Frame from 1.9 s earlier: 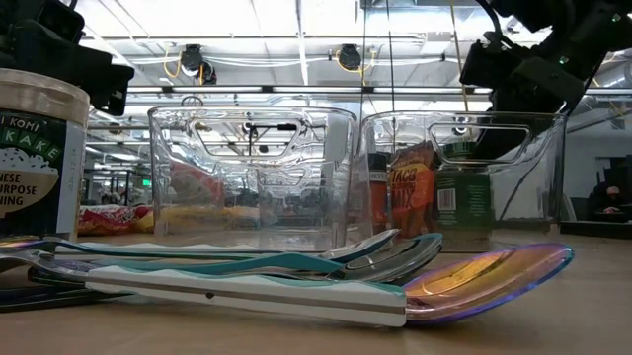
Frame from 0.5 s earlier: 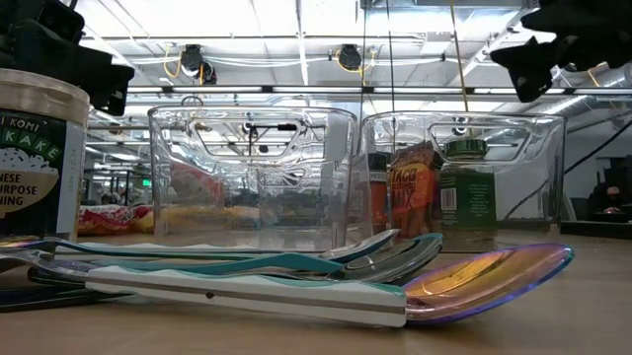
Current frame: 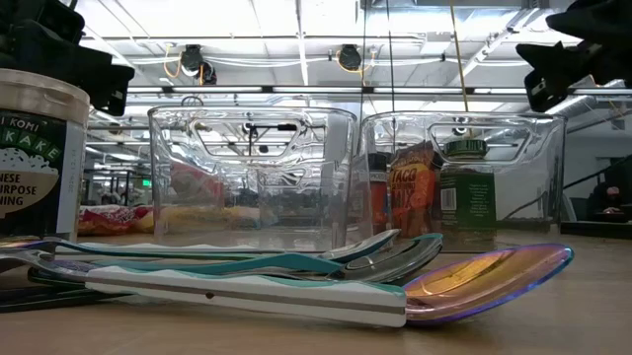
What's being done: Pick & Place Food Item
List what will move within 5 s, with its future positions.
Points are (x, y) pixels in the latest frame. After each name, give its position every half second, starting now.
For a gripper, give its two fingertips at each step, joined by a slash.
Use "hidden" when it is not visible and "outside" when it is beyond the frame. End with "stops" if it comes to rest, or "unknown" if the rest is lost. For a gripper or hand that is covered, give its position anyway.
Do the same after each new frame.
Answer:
robot's left gripper: (131, 68)/(108, 54) (131, 68)/(108, 54) (131, 68)/(108, 54) (131, 68)/(108, 54) (133, 54)/(109, 39) outside outside outside outside (42, 52)/outside (71, 83)/(13, 26)
robot's right gripper: (542, 21)/(517, 47) (543, 25)/(529, 36) (545, 26)/(543, 28) (544, 27)/(543, 28) (543, 27)/(543, 27) (543, 28)/(542, 28) (542, 30)/(542, 30) (540, 36)/(539, 37) stops

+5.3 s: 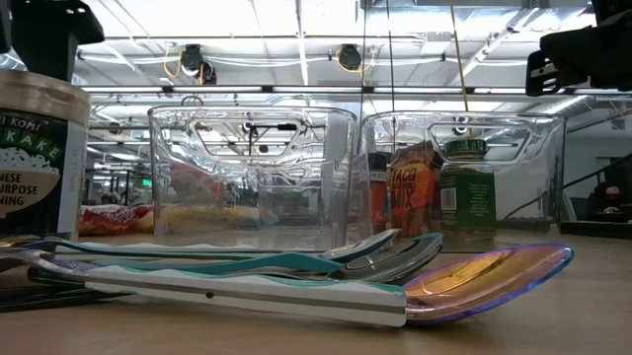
furikake seasoning jar: (26, 166) (36, 162) (45, 158) (49, 154) (22, 161) (4, 203) (2, 202) (4, 203) (8, 205) (5, 203) hidden
shiny metal spoon: (212, 248) (222, 248) (231, 249) stops
teal spoon: (272, 261) (278, 262) (285, 262) stops
robot's left gripper: (60, 102)/outside (97, 96)/(35, 41) (74, 94)/outside (68, 90)/outside (28, 80)/outside (51, 84)/(19, 20) outside outside (57, 207)/outside (26, 204)/outside outside

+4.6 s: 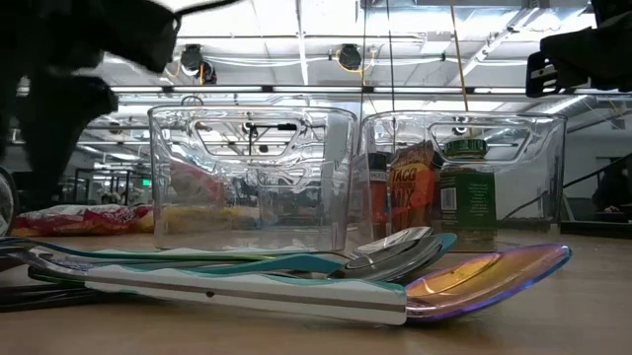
furikake seasoning jar: (4, 202) hidden hidden hidden (32, 189) (175, 117) (319, 45) (400, 3) (388, 5) (375, 6) (367, 9)
robot's left gripper: (46, 182)/outside outside outside outside outside (82, 79)/(23, 18) outside outside outside outside outside
robot's right gripper: (539, 42)/(538, 43) (539, 42)/(538, 43) (539, 42)/(538, 43) (539, 43)/(538, 43) (539, 43)/(538, 43) (539, 43)/(538, 43) (533, 19)/(533, 20) outside/(518, 7) outside/(424, 14) outside/(393, 3) outside/(400, 16)

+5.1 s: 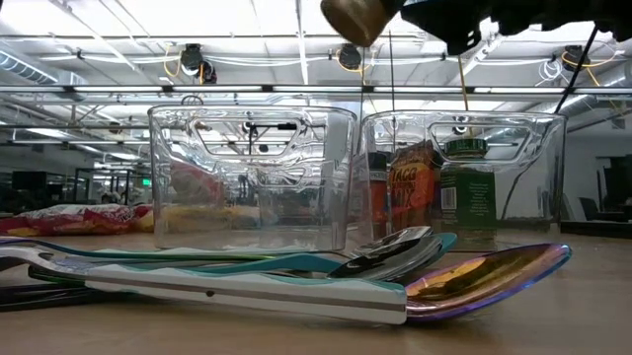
furikake seasoning jar: (365, 10) hidden hidden hidden hidden (399, 4) (407, 14) (414, 24) (421, 35) (426, 49) (423, 59)
robot's right gripper: outside/(399, 11) outside outside outside outside outside (429, 28)/(409, 60) (425, 21)/(406, 55) (426, 38)/(408, 68) (438, 52)/(418, 85) (428, 66)/(412, 95)

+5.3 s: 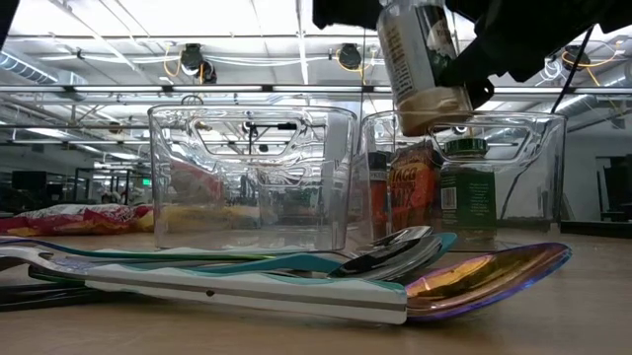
robot's left gripper: (398, 32)/outside (408, 47)/(427, 1) (414, 65)/(432, 26) (381, 15)/outside outside outside outside outside outside outside outside
robot's right gripper: (428, 68)/(413, 97) (428, 67)/(412, 97) (434, 73)/(416, 104) (492, 31)/(466, 76) (514, 35)/(487, 79) (509, 47)/(484, 86) outside/(443, 27) outside/(425, 1) outside/(397, 0) outside outside

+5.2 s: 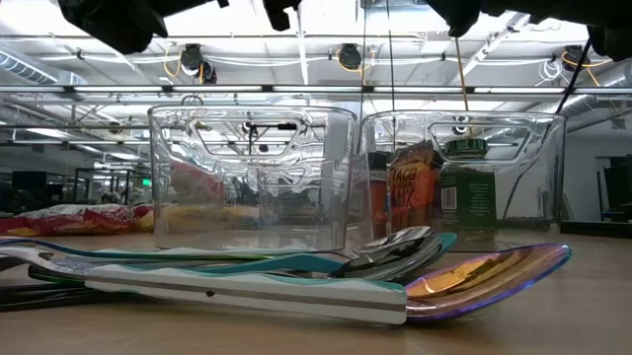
furikake seasoning jar: hidden hidden hidden (408, 26) (401, 103) (446, 100) (510, 140) (456, 169) (422, 186) (398, 180) (375, 174)
clear plastic bin with spices: (462, 181) (462, 181) (462, 181) (462, 181) (462, 181) (462, 181) (472, 181) (473, 181) (464, 181) (439, 181) (428, 180)
empty clear plastic bin: (253, 178) (253, 178) (253, 178) (253, 178) (253, 178) (253, 178) (253, 178) (253, 178) (250, 178) (230, 178) (217, 177)
green spice jar: (467, 193) (467, 193) (467, 193) (467, 193) (467, 193) (467, 193) (472, 193) (468, 194) (455, 194) (441, 194) (436, 194)
red spice jar: (375, 195) (375, 195) (375, 195) (375, 195) (375, 195) (375, 195) (372, 195) (372, 195) (372, 195) (366, 196) (361, 196)
robot's left gripper: outside outside (347, 12)/outside (345, 30)/outside (344, 33)/outside stops
robot's right gripper: outside outside outside outside/(427, 23) (438, 71)/(426, 91) (491, 56)/(465, 83) (563, 95)/(519, 114) (480, 116)/(445, 120) (465, 174)/(431, 168) (429, 138)/(402, 136) (399, 125)/(378, 127)

